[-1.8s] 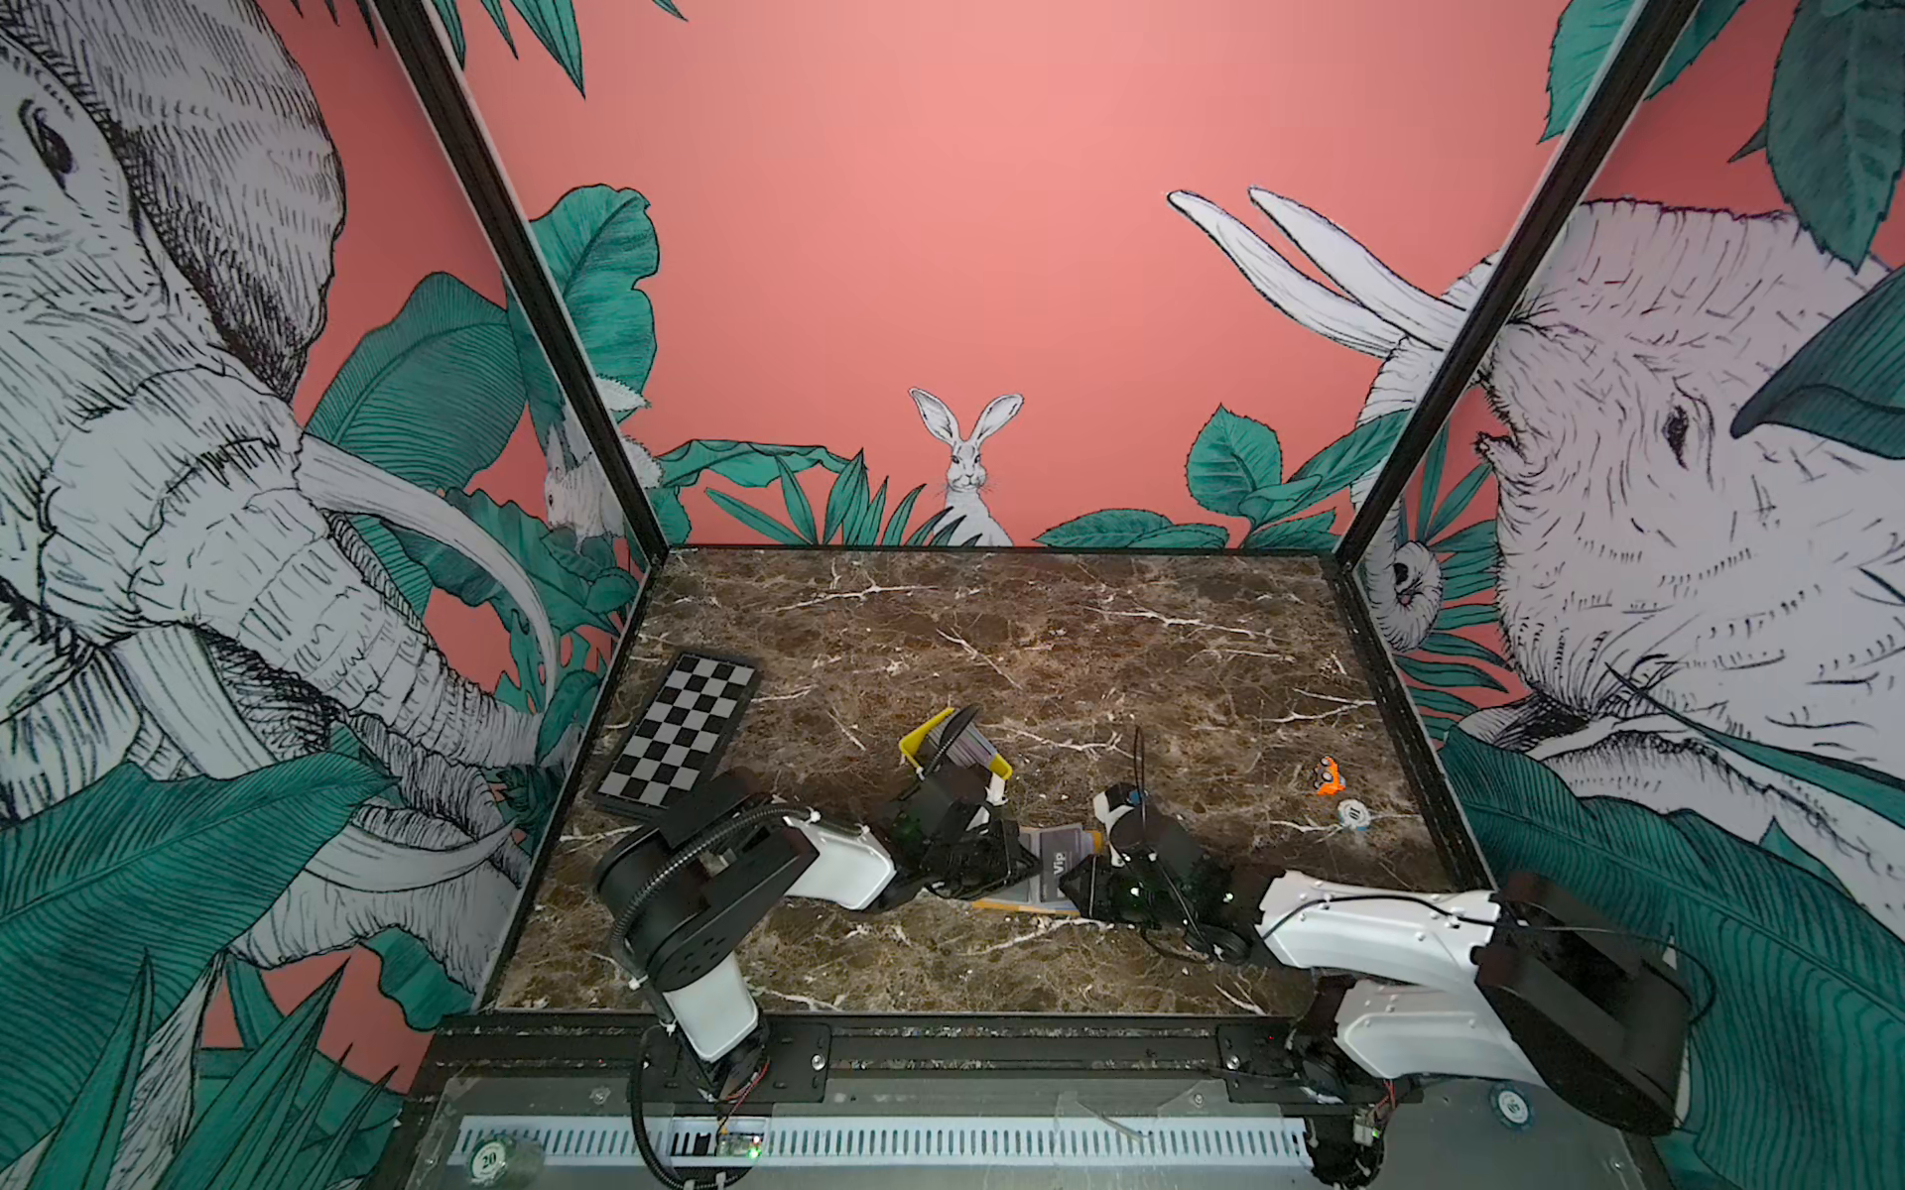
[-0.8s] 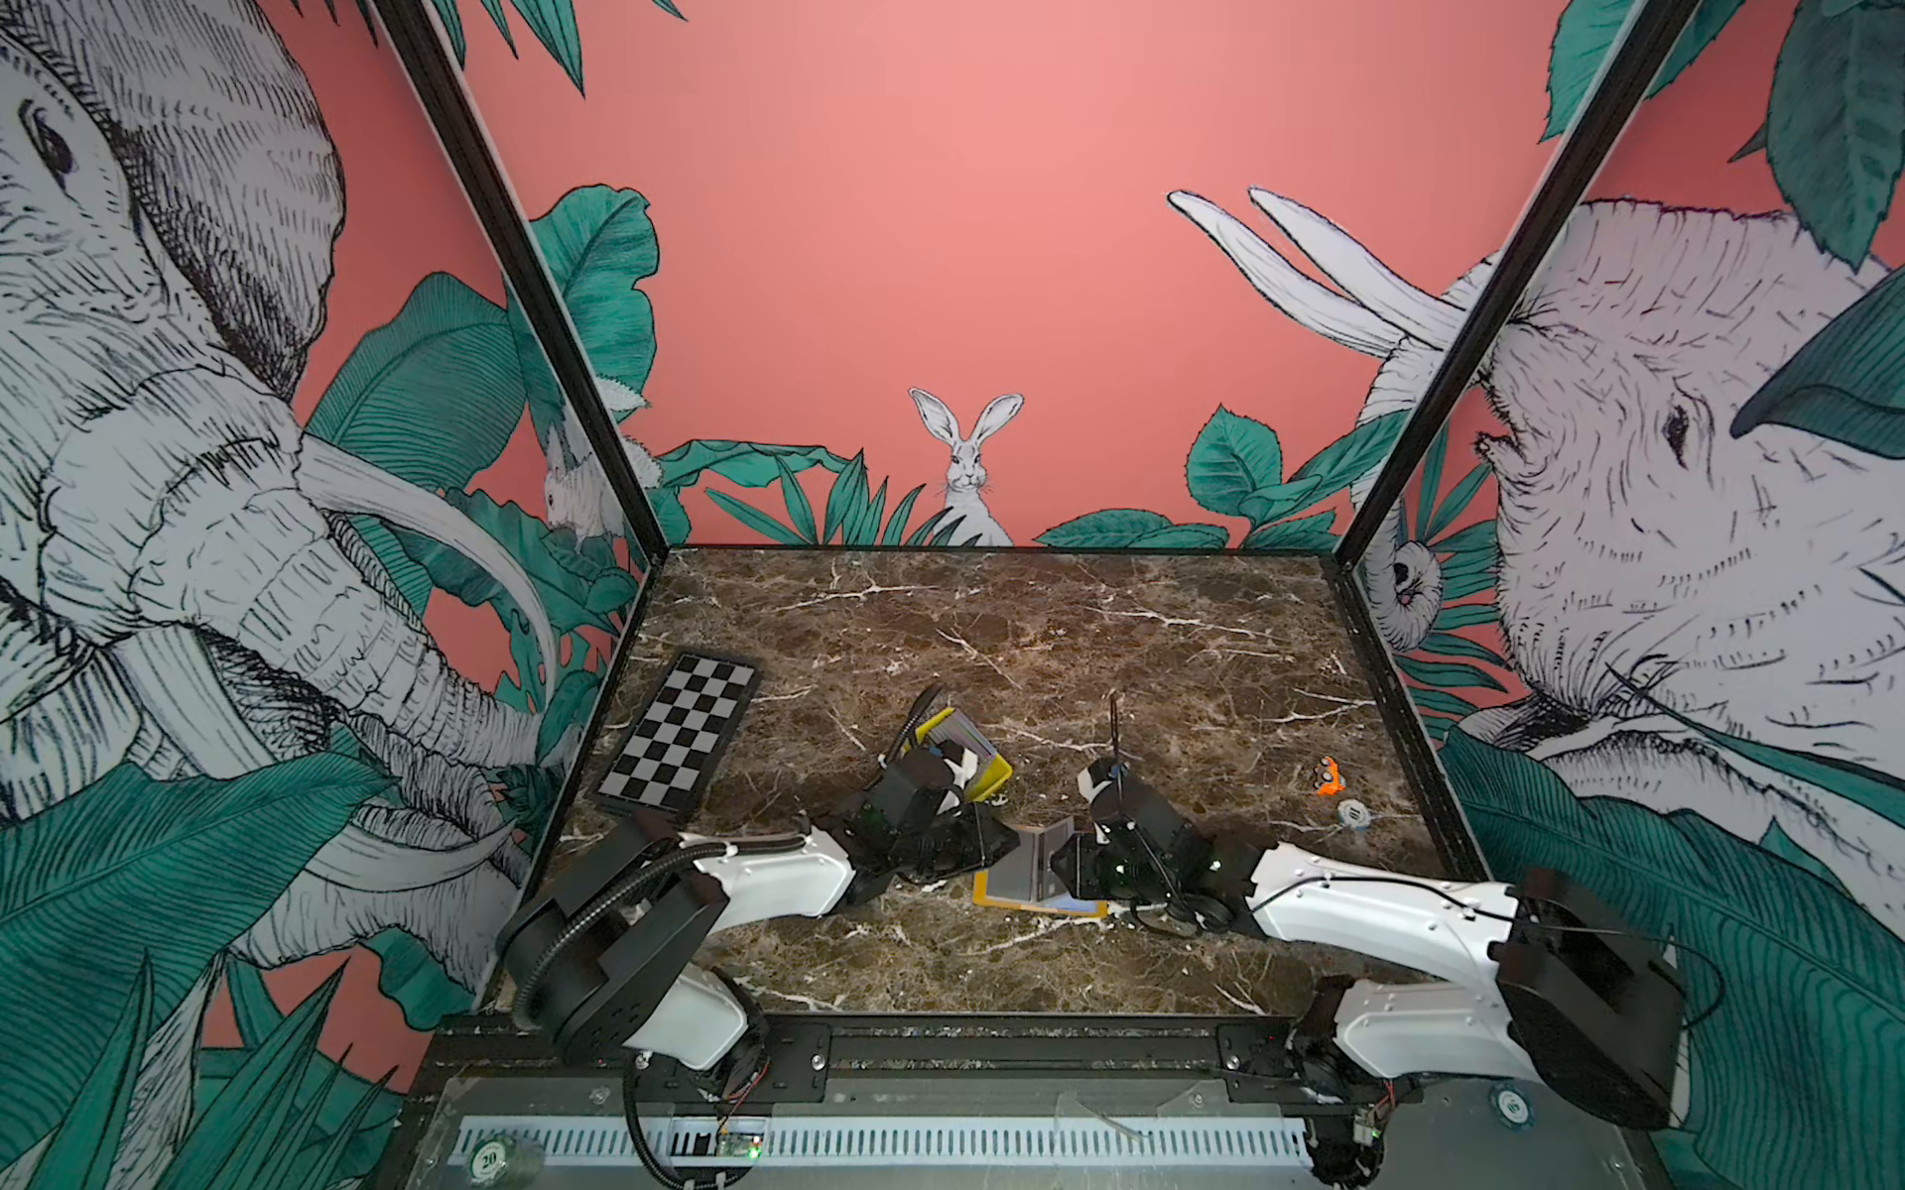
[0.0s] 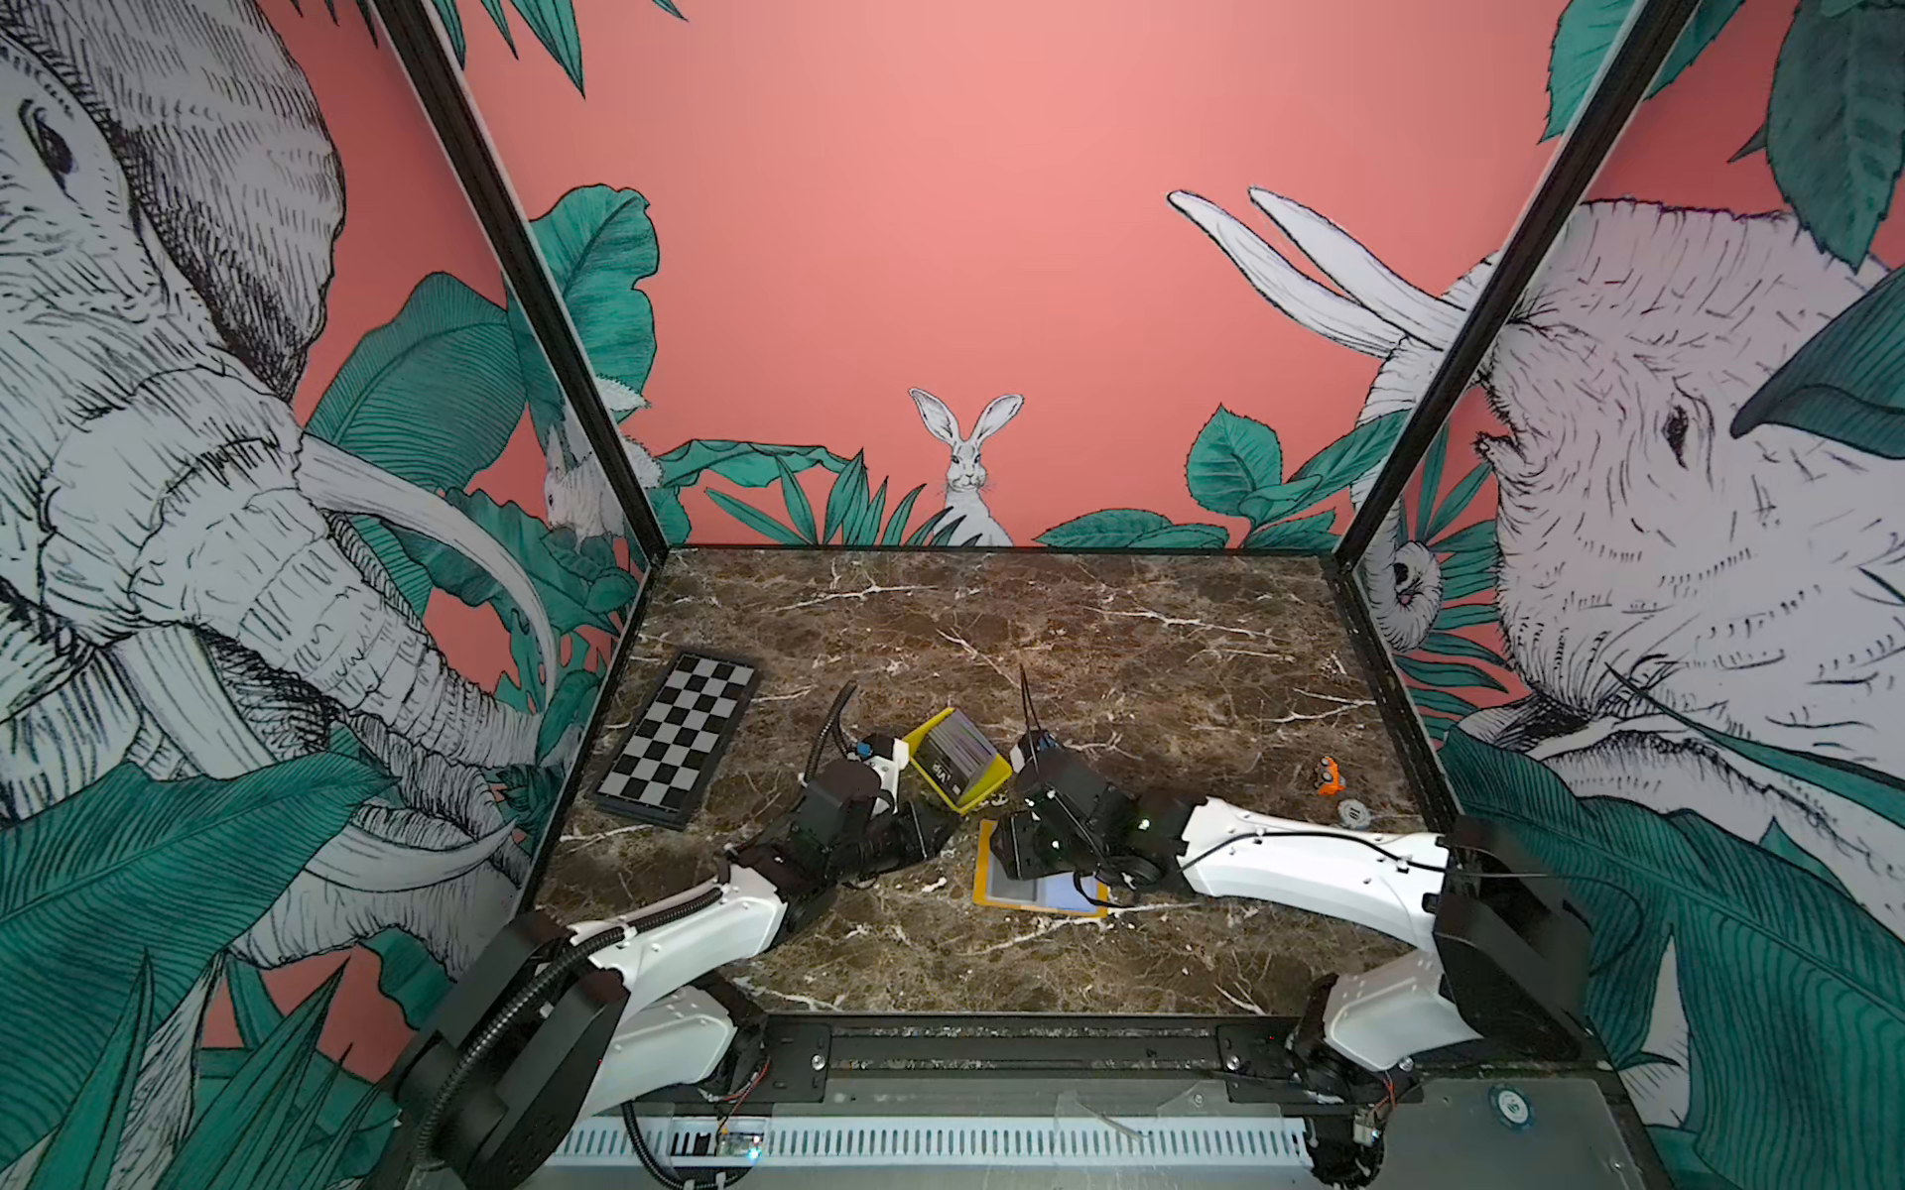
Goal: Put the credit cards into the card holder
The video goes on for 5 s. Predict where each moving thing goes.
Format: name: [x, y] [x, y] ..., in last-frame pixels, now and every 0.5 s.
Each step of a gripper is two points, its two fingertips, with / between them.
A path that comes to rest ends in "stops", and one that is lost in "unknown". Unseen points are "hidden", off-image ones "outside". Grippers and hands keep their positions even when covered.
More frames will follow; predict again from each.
robot's left gripper: [953, 823]/[959, 821] [955, 828]/[963, 826] [961, 817]/[968, 815] [958, 807]/[966, 806] [948, 784]/[957, 783] [941, 777]/[952, 776] [941, 778]/[952, 777] [939, 776]/[949, 774] stops
robot's right gripper: [985, 845]/[1016, 842] [1047, 879]/[1067, 878] [1070, 884]/[1082, 884] [1068, 851]/[1078, 849] [1032, 783]/[1057, 777] [992, 780]/[1031, 765] [981, 772]/[1031, 752] [974, 763]/[1028, 745] [950, 765]/[1002, 744] [946, 774]/[997, 753] [948, 780]/[998, 760]

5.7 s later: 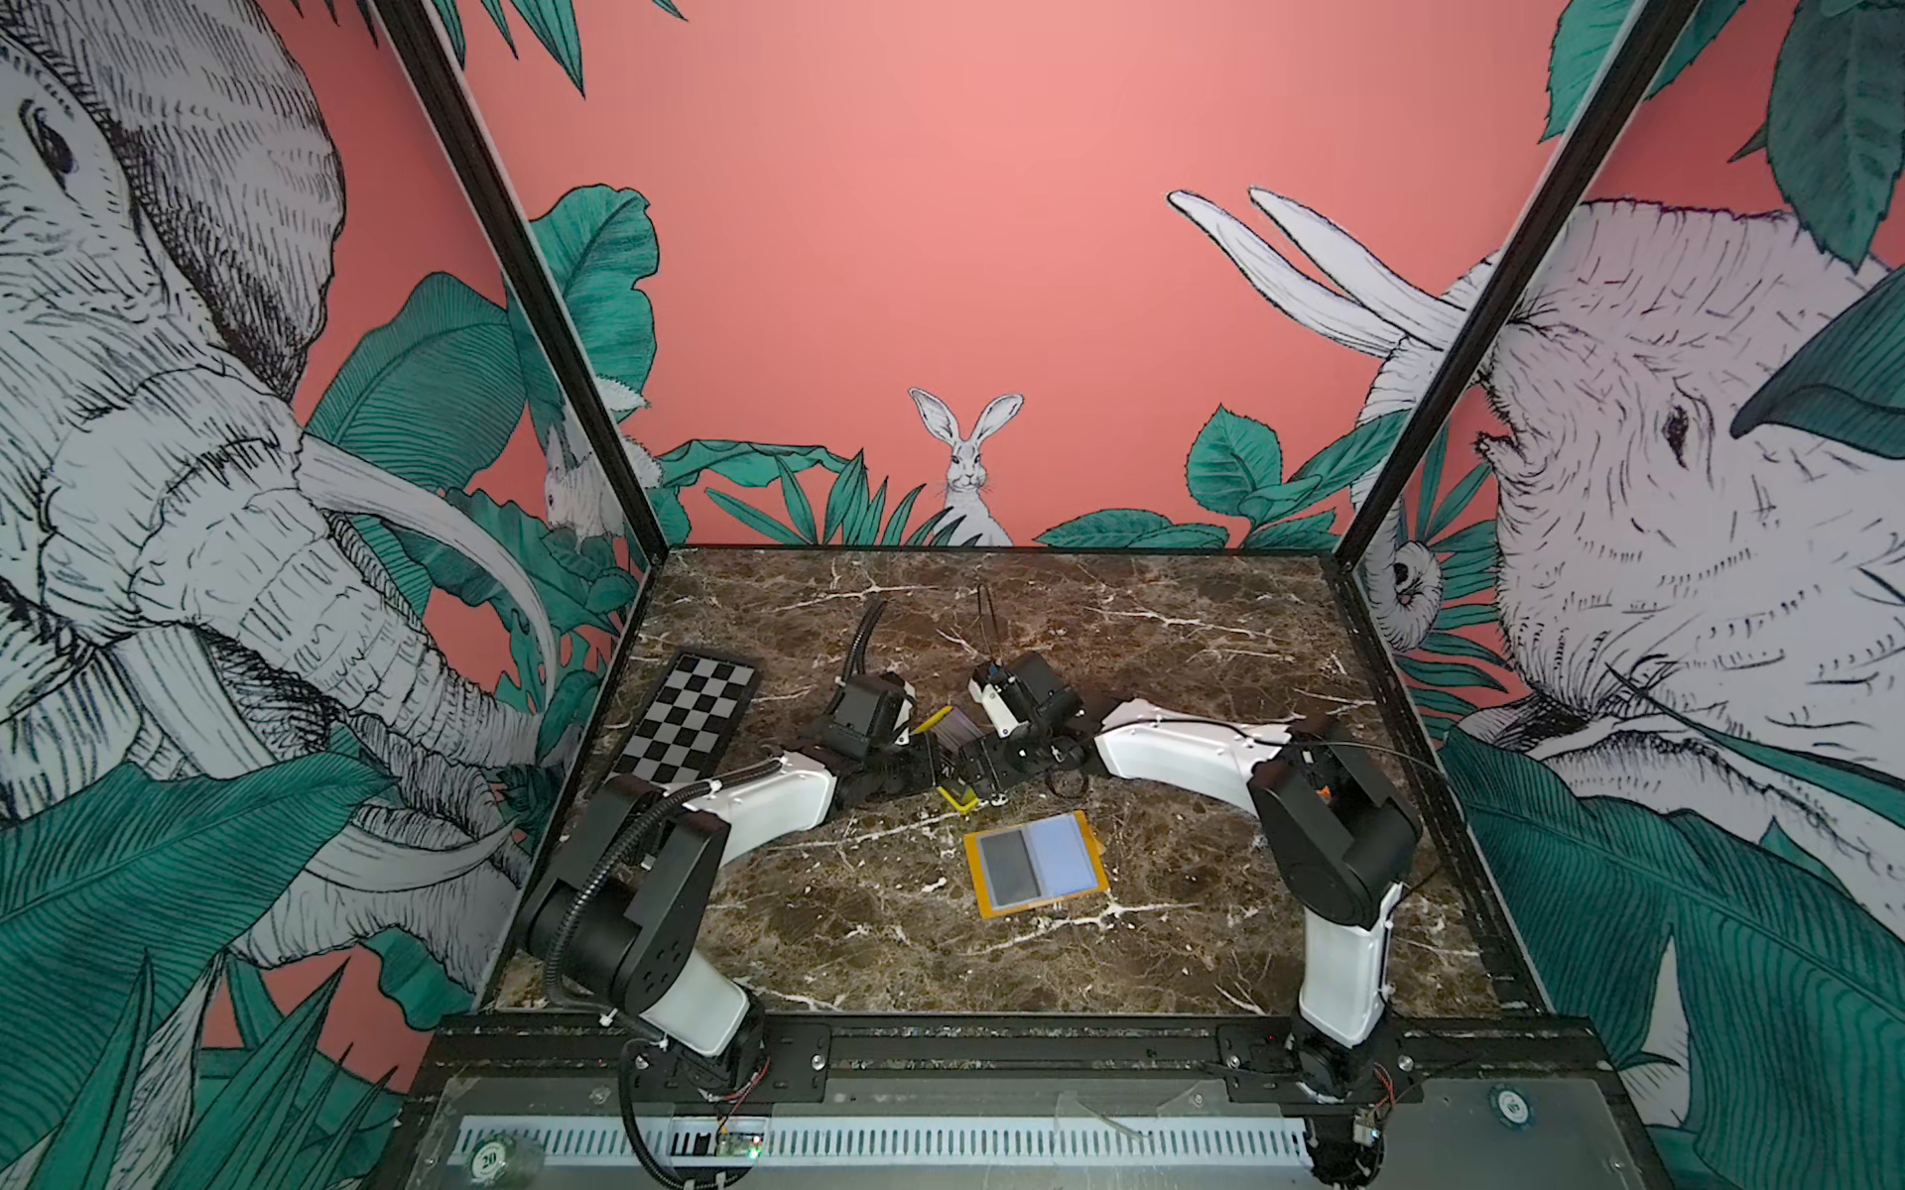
robot's right gripper: [957, 768]/[1007, 749] [962, 755]/[1013, 737] [972, 746]/[1010, 735] [969, 762]/[980, 760] [969, 774]/[976, 772] [963, 775]/[967, 775] [959, 780]/[963, 780] [944, 776]/[948, 775] [933, 781]/[942, 778] [935, 777]/[939, 776] [960, 765]/[960, 765]

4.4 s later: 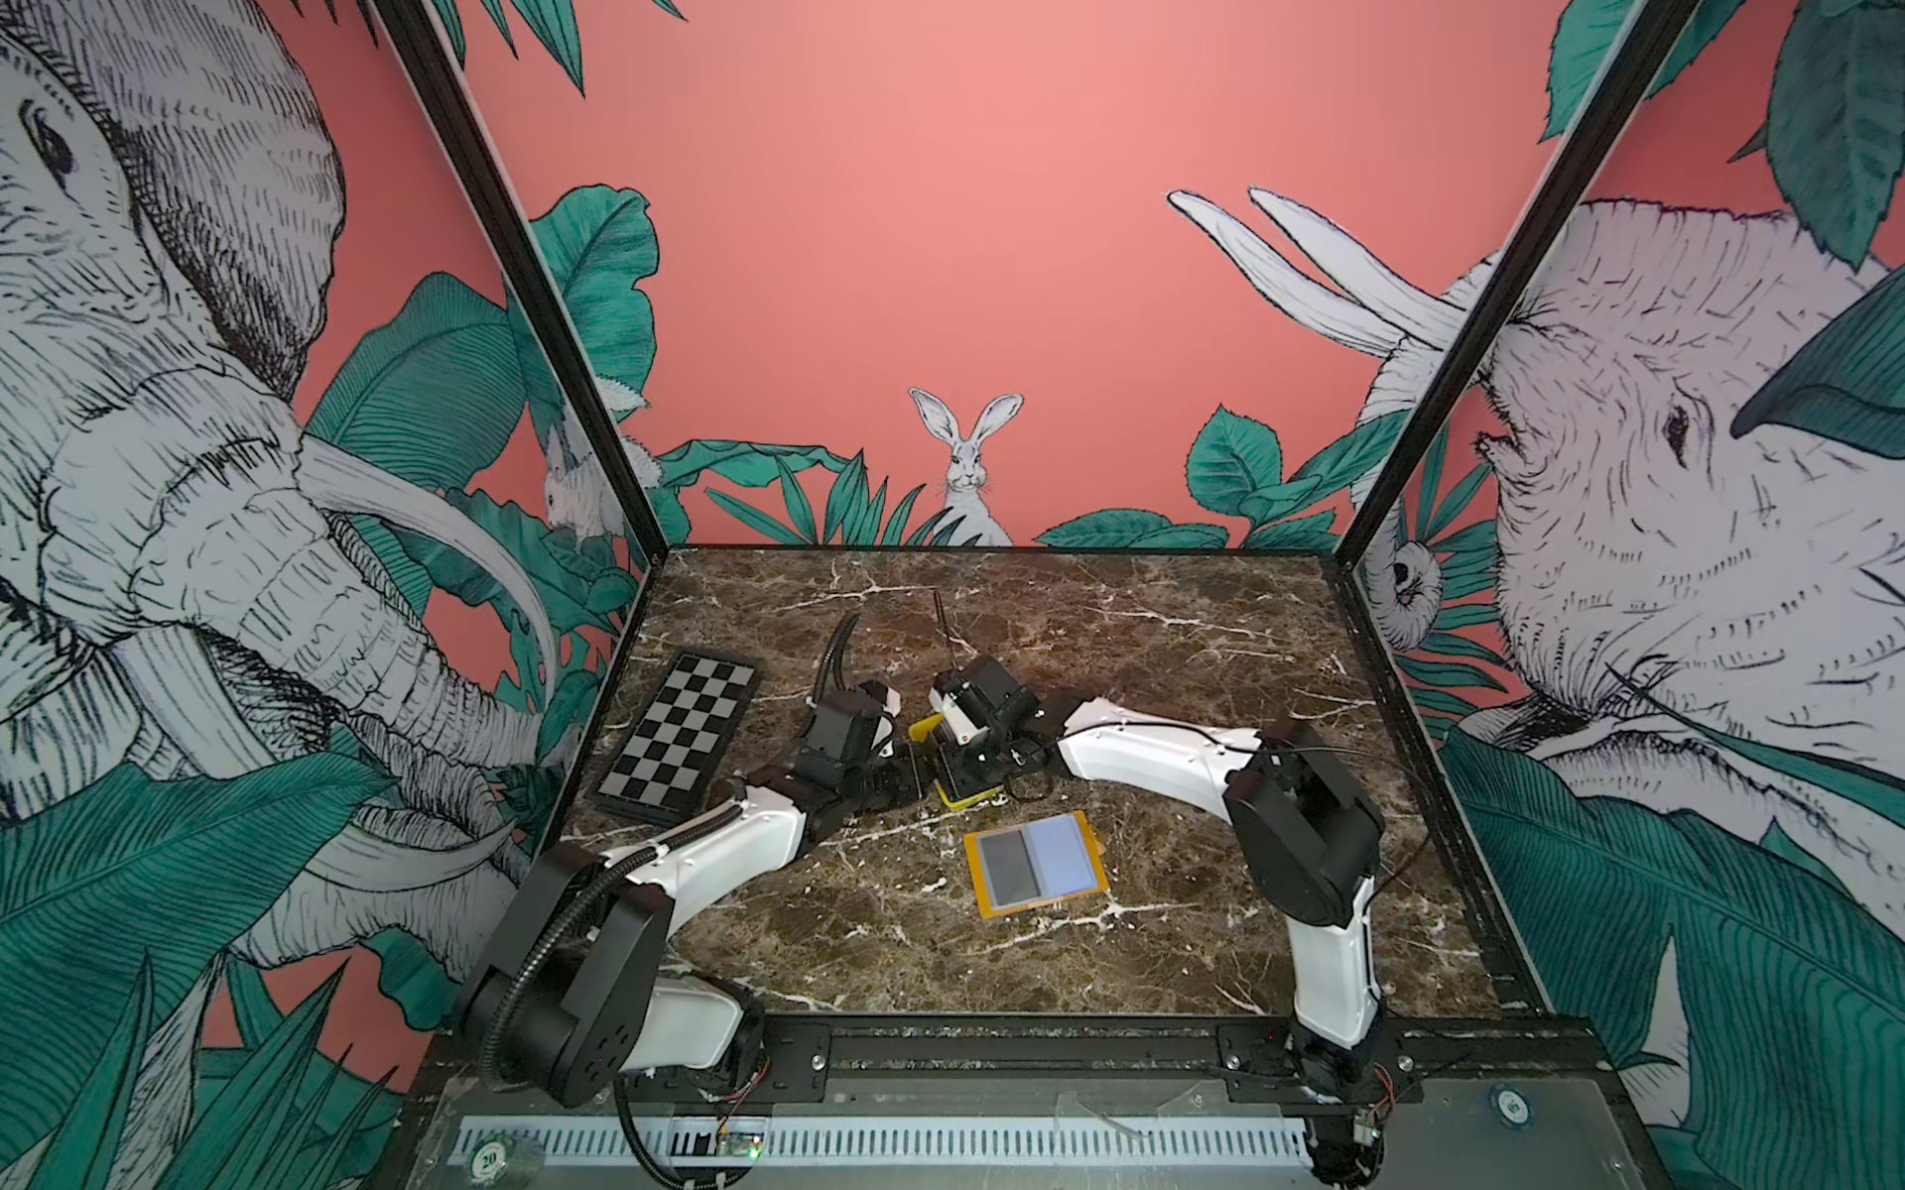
black credit card: hidden [944, 750] [1016, 728] [1088, 713] [1113, 706] [1098, 708] [1085, 715] [1065, 735] [1030, 788] [1010, 832] [1008, 850]
robot's left gripper: [934, 773]/[934, 773] [938, 781]/[942, 780] [966, 756]/[975, 754] [1026, 742]/[1036, 738] [1049, 729]/[1057, 724] [1069, 722]/[1076, 717] [1076, 720]/[1077, 720] [1064, 734]/[1064, 734] [1020, 795]/[1020, 795] [1000, 826]/[1000, 826] [1006, 848]/[1006, 848]
robot's right gripper: [933, 779]/[940, 777] [952, 771]/[953, 771] [1021, 745]/[1022, 745] [1115, 733]/[1115, 733] [1136, 727]/[1136, 728] [1122, 733]/[1122, 733] [1106, 740]/[1106, 741] [1098, 759]/[1102, 762] [1091, 849]/[1100, 849] [1111, 881]/[1121, 881] [1105, 885]/[1113, 885]

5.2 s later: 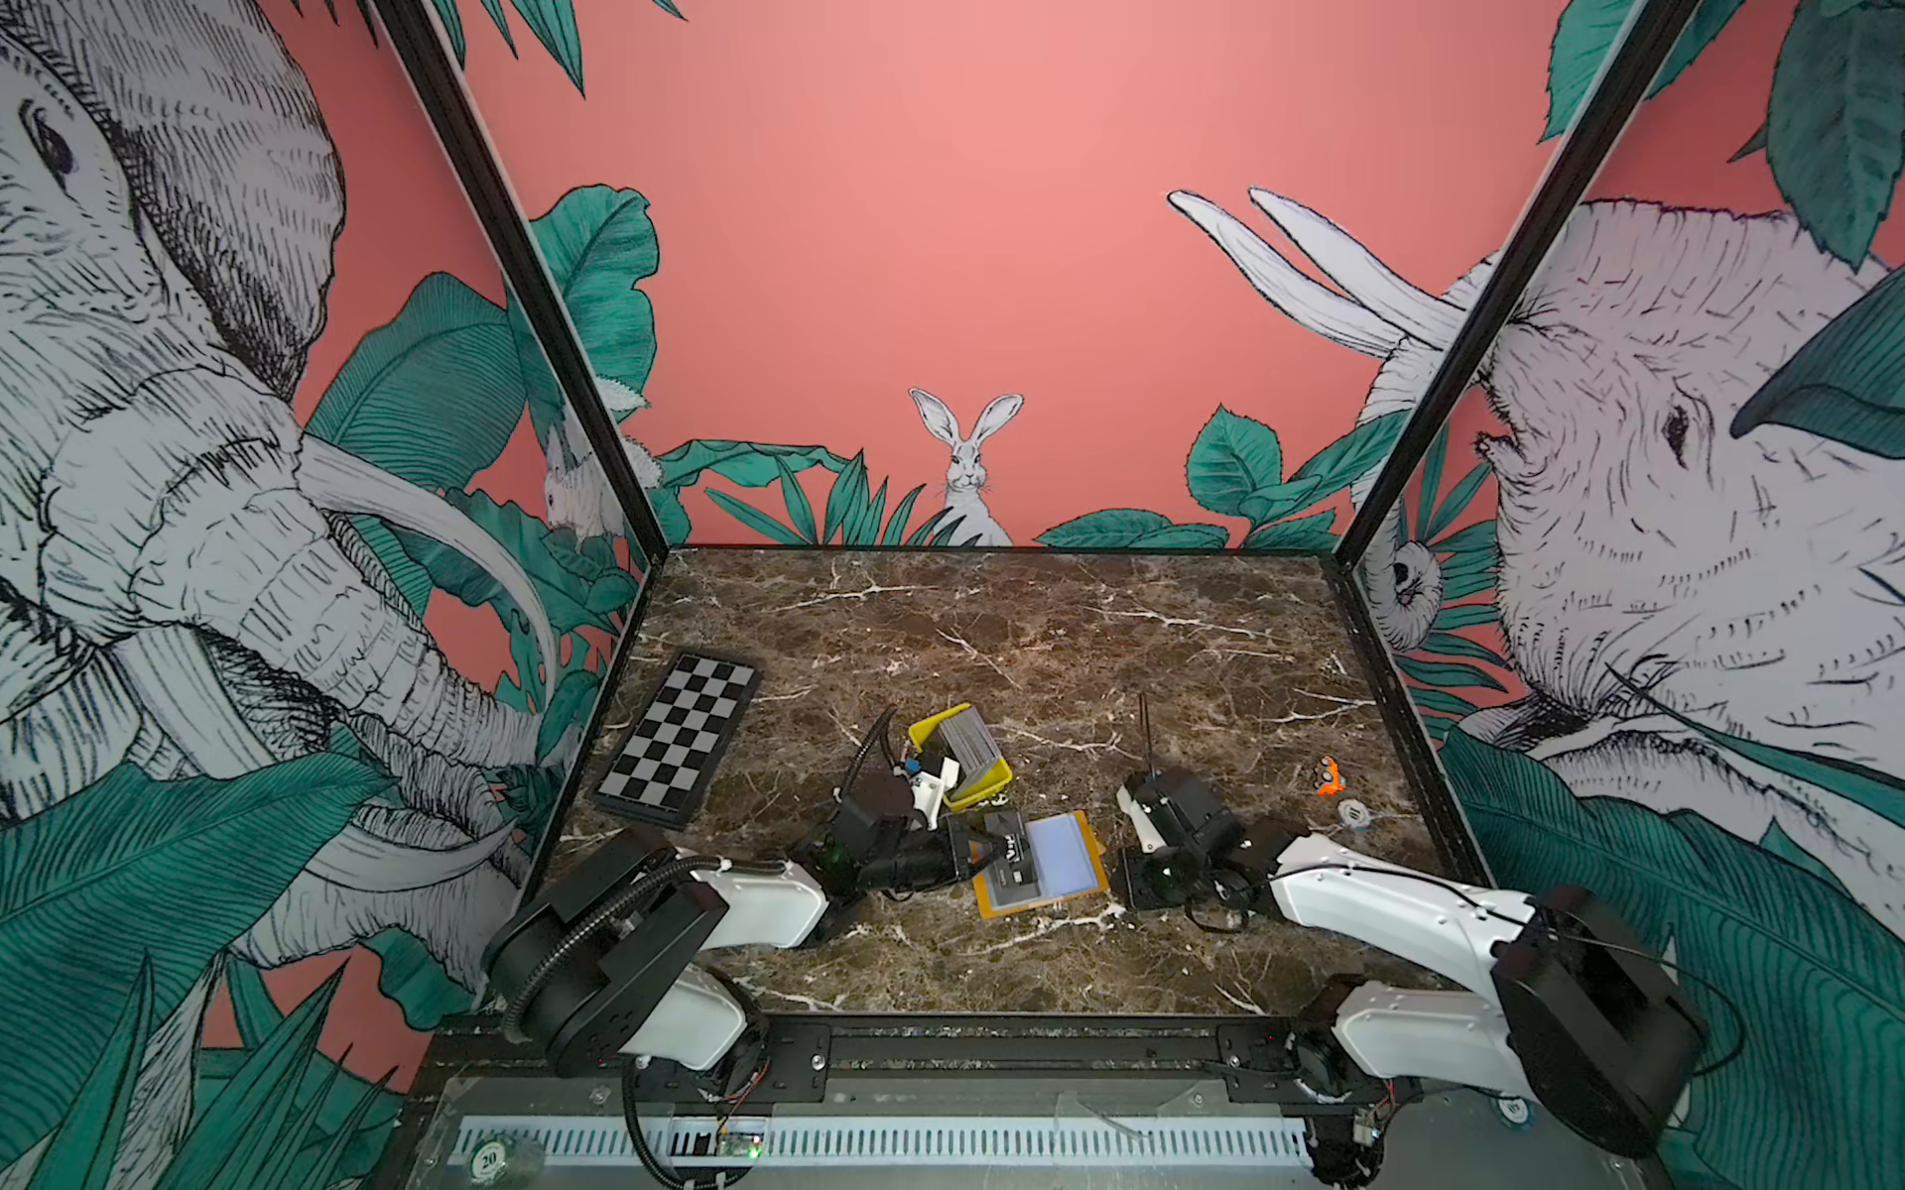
robot's left gripper: [1007, 847]/[1007, 847] [1007, 847]/[1007, 847] [1008, 850]/[1008, 850] [1009, 851]/[1009, 851] [1010, 855]/[1010, 855] [1011, 854]/[1011, 854] [1012, 855]/[1012, 855] [1009, 857]/[1009, 857] [1006, 863]/[1006, 863] [1008, 873]/[1008, 873] [1031, 892]/[1031, 892]

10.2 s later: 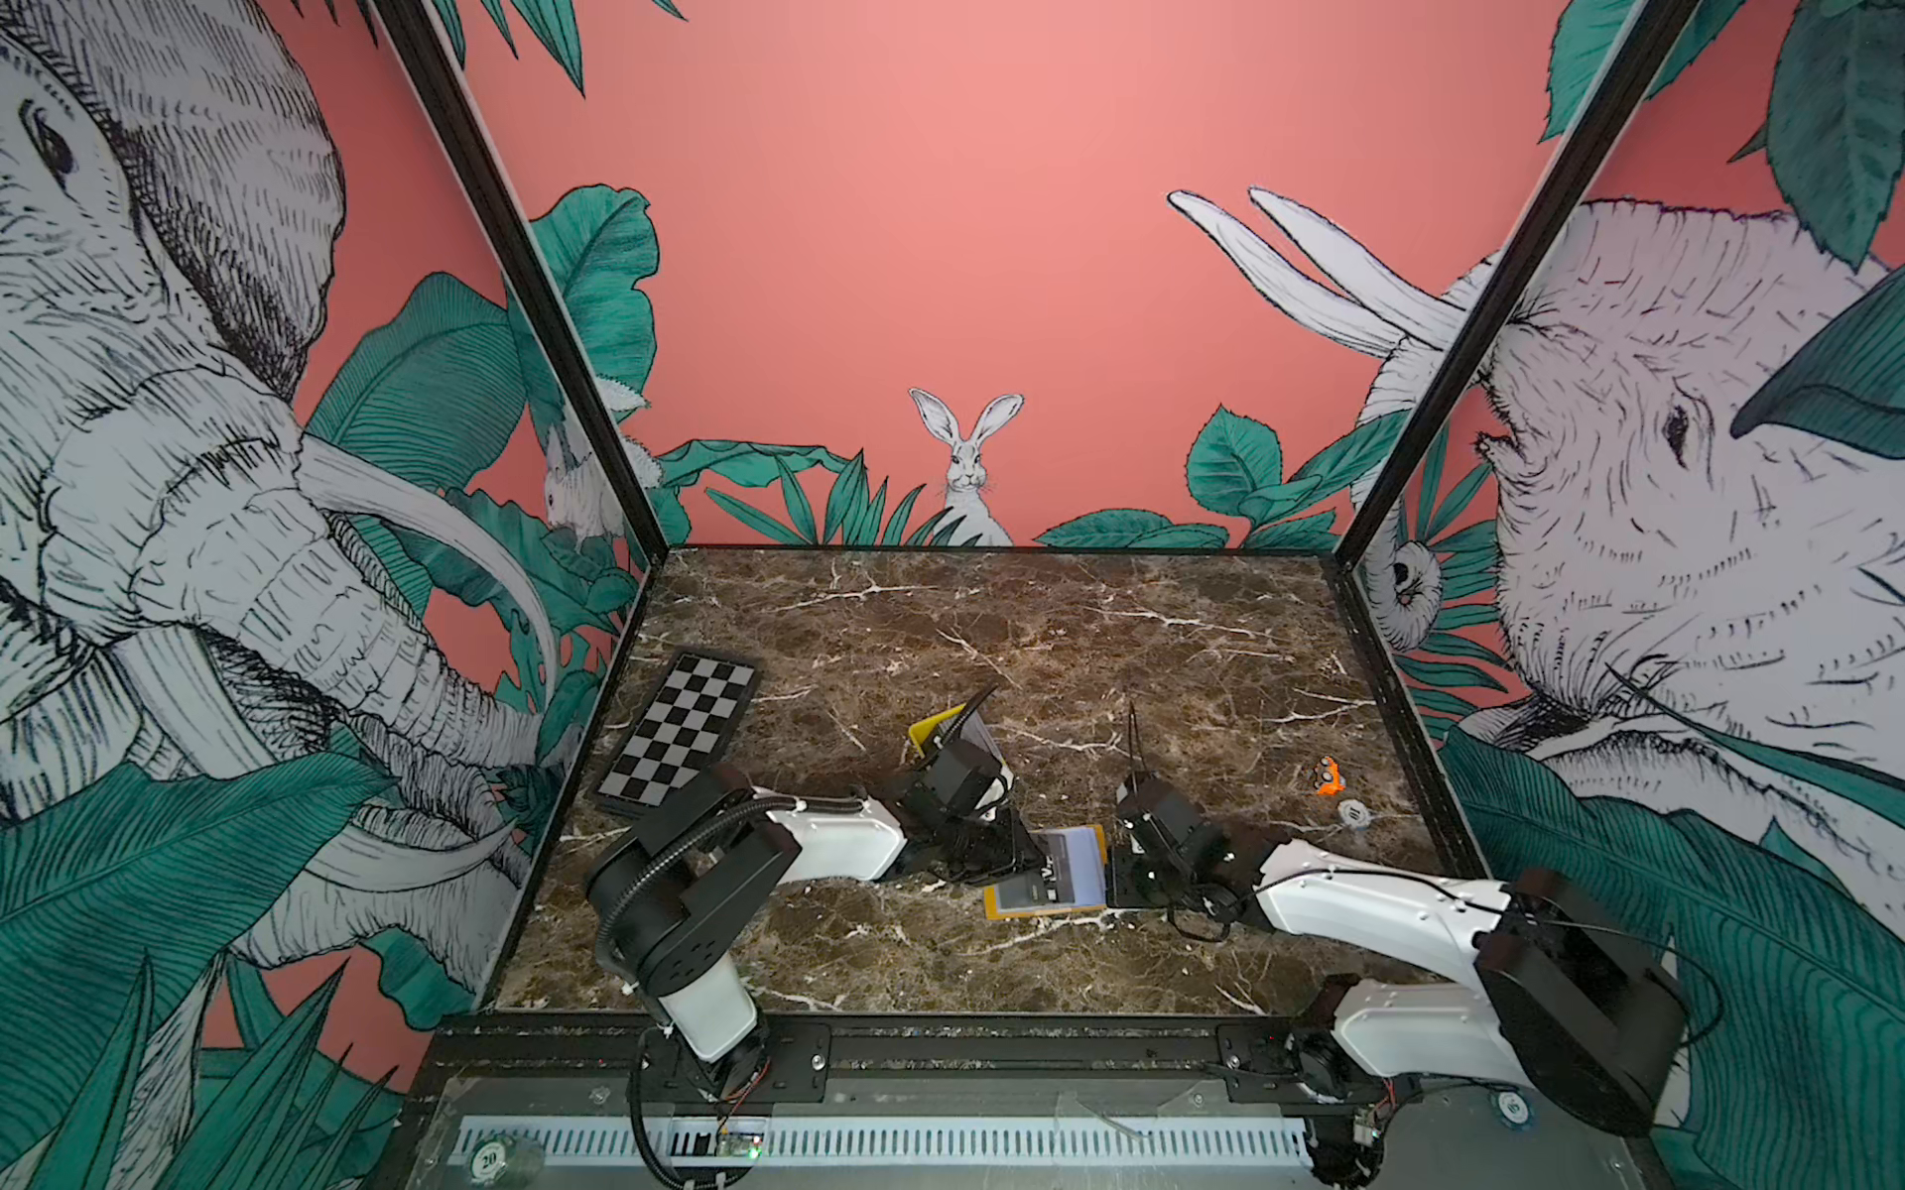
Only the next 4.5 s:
robot's left gripper: [1031, 867]/[1044, 863] [1022, 877]/[1033, 875] [1044, 875]/[1047, 874] [1051, 877]/[1052, 877] [1053, 877]/[1054, 877] [1053, 877]/[1054, 876] [1026, 849]/[1035, 848] [979, 826]/[988, 825] [968, 832]/[978, 831] [965, 809]/[975, 808]
robot's right gripper: [1100, 880]/[1101, 880] [1100, 880]/[1101, 880] [1100, 881]/[1101, 881] [1100, 880]/[1101, 880] [1106, 876]/[1113, 877] [1080, 878]/[1087, 879] [1069, 871]/[1075, 872] [1024, 859]/[1030, 859] [1026, 844]/[1034, 844] [1014, 767]/[1044, 764]

